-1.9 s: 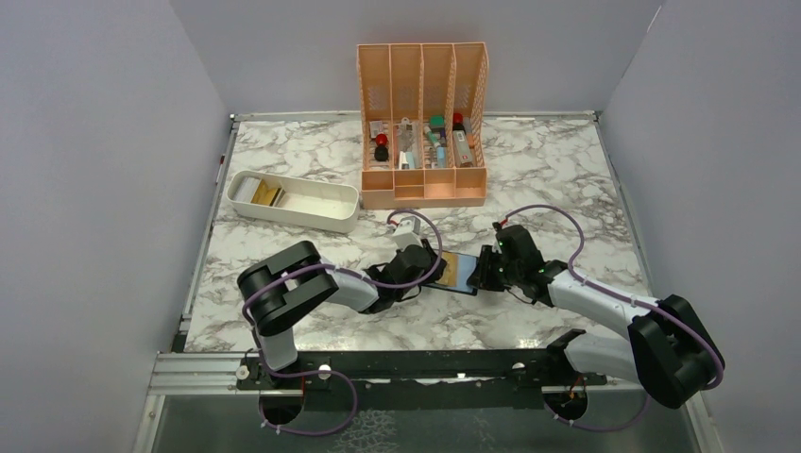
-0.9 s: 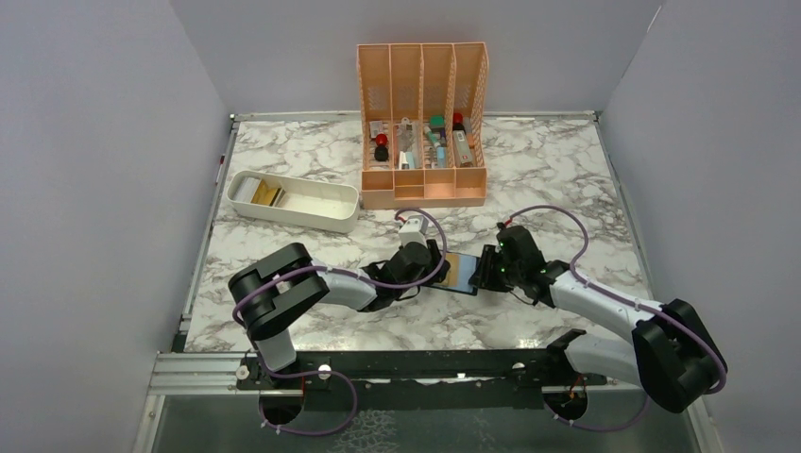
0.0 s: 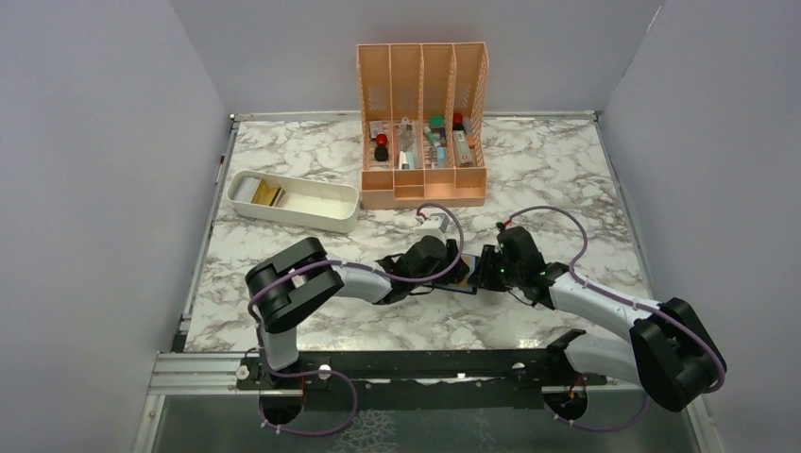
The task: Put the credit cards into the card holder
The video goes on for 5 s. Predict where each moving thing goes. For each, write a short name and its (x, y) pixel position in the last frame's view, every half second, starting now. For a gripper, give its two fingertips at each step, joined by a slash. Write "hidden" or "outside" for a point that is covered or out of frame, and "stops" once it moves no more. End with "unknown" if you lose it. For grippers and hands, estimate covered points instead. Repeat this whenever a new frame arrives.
robot's left gripper: (456, 267)/(467, 268) (453, 266)/(466, 267) (449, 266)/(463, 268) (453, 265)/(467, 267) (446, 262)/(461, 264) (452, 264)/(467, 266) (456, 267)/(471, 269) (454, 267)/(469, 267) (441, 249)/(458, 251) (332, 175)/(350, 176) (267, 169)/(282, 169)
robot's right gripper: (470, 280)/(478, 281) (469, 279)/(478, 281) (470, 279)/(479, 281) (470, 279)/(479, 281) (470, 277)/(479, 279) (470, 277)/(479, 278) (470, 278)/(479, 279) (467, 276)/(475, 277) (465, 271)/(477, 273) (464, 260)/(476, 260) (462, 262)/(473, 260)

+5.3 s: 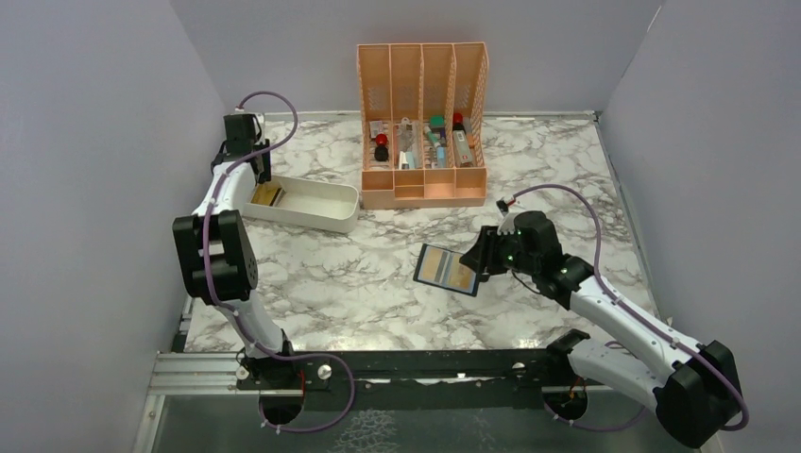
robot's left gripper: (246, 175)/(261, 175) (257, 184)/(266, 185) (259, 185)/(265, 185) (261, 185)/(264, 185) (264, 185)/(266, 186) (262, 186)/(263, 186) (263, 185)/(264, 185) (270, 188)/(271, 188) (272, 189)/(272, 189) (266, 184)/(266, 184) (264, 171)/(264, 171)

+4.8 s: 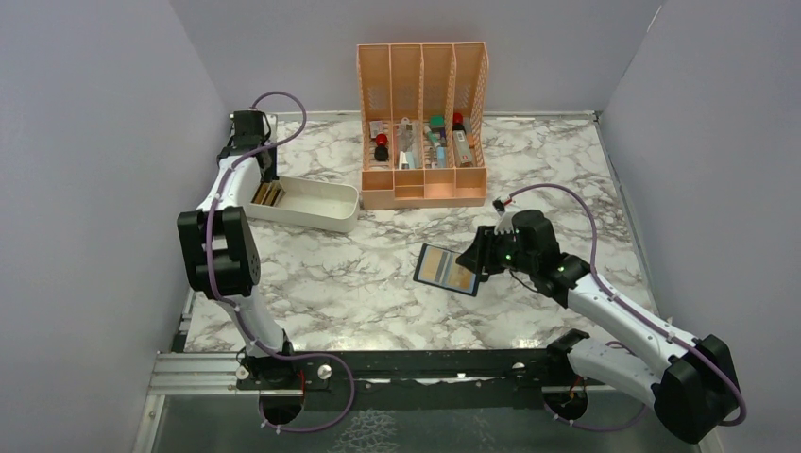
gold credit card with black stripe: (270, 194) (273, 194) (273, 194) (273, 194) (273, 195) (273, 195) (274, 195) (273, 195) (271, 194) (278, 193) (333, 203)
robot's left gripper: (264, 178)/(264, 178) (264, 174)/(268, 174) (264, 190)/(272, 191) (260, 191)/(262, 191) (246, 188)/(264, 192) (240, 190)/(258, 195) (246, 189)/(254, 192) (245, 187)/(253, 190) (250, 191)/(250, 191) (260, 182)/(260, 182) (301, 154)/(301, 154)

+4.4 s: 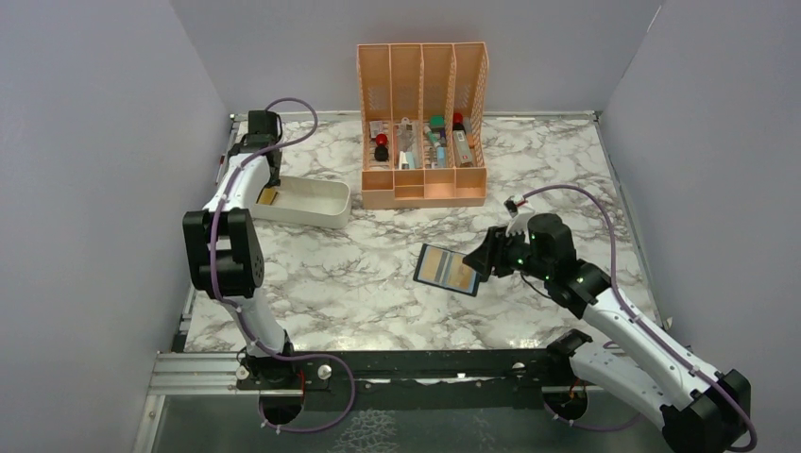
gold credit card with black stripe: (268, 191) (322, 201) (377, 211) (432, 221) (434, 226) (434, 228) (433, 231) (431, 234) (439, 247) (449, 261) (462, 262)
robot's left gripper: (258, 185)/(258, 185) (286, 158)/(286, 158) (371, 179)/(371, 179) (423, 217)/(423, 217) (427, 222)/(427, 222) (427, 224)/(427, 224) (426, 228)/(426, 228) (427, 229)/(427, 229) (415, 234)/(422, 234) (405, 252)/(410, 252) (412, 266)/(412, 266)
robot's right gripper: (464, 259)/(476, 256) (459, 263)/(470, 261) (440, 242)/(447, 243) (430, 228)/(433, 231) (444, 228)/(448, 232) (445, 228)/(450, 232) (448, 225)/(452, 228) (441, 228)/(441, 229) (446, 243)/(446, 243) (456, 257)/(456, 257) (468, 257)/(468, 257)

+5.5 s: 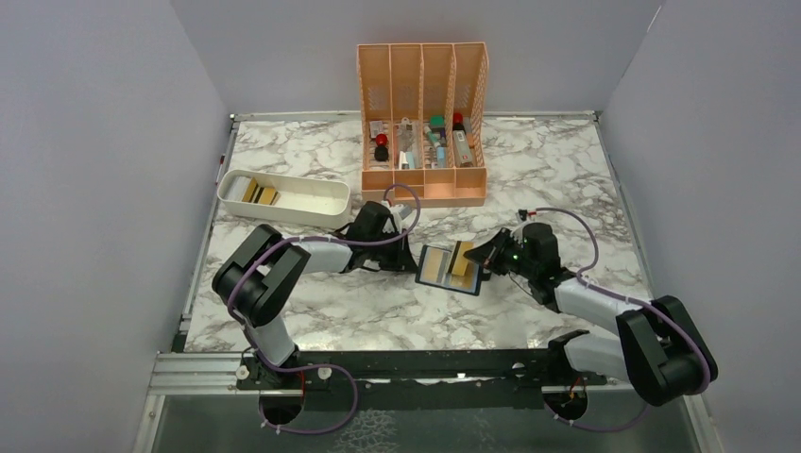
dark card holder with clear sleeves: (449, 270) (450, 270) (451, 270) (451, 270) (451, 270) (451, 271) (454, 271) (461, 270) (468, 268) stops
gold credit card: (464, 274) (465, 274) (466, 274) (466, 274) (466, 274) (466, 275) (469, 274) (476, 272) (483, 269) stops
robot's right gripper: (466, 253)/(466, 254) (466, 255)/(466, 255) (465, 258)/(465, 258) (462, 262)/(462, 262) (460, 265)/(460, 265) (461, 269)/(461, 269) (454, 265)/(454, 265) (450, 261)/(455, 263) (453, 260)/(462, 263) (457, 258)/(473, 261) (463, 255)/(476, 257)

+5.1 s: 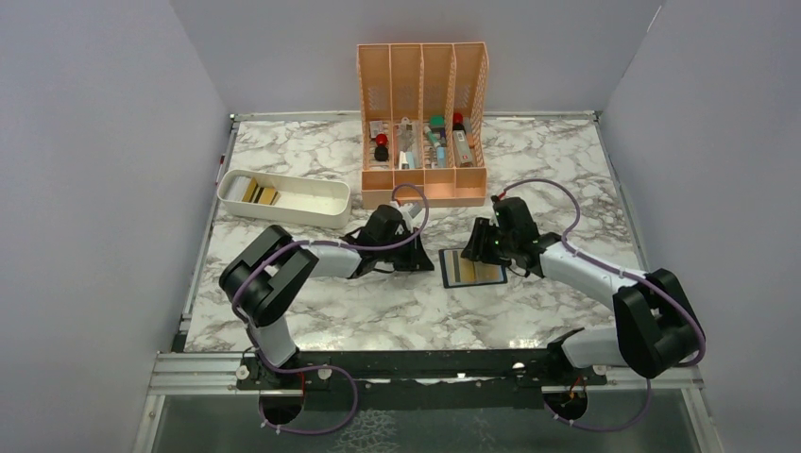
dark card holder with clear sleeves: (473, 268) (470, 269) (468, 270) (469, 270) (469, 270) (469, 270) (470, 270) (472, 269) (468, 272) (447, 278) (447, 278)
gold credit card: (488, 267) (485, 267) (483, 268) (483, 268) (483, 268) (483, 268) (484, 268) (486, 268) (478, 271) (461, 277) (461, 277)
robot's left gripper: (434, 267)/(434, 267) (436, 269)/(436, 269) (437, 268)/(437, 268) (434, 264)/(441, 264) (429, 265)/(451, 266) (422, 266)/(445, 266) (436, 268)/(451, 268) (441, 267)/(455, 265) (451, 259)/(463, 258) (452, 257)/(464, 257) (415, 263)/(434, 265)
robot's right gripper: (462, 255)/(476, 257) (456, 257)/(469, 259) (449, 261)/(458, 262) (461, 242)/(479, 244) (491, 251)/(512, 253) (498, 247)/(515, 249) (502, 250)/(508, 250) (495, 260)/(495, 260) (477, 264)/(477, 264) (468, 269)/(468, 269) (470, 269)/(470, 269)

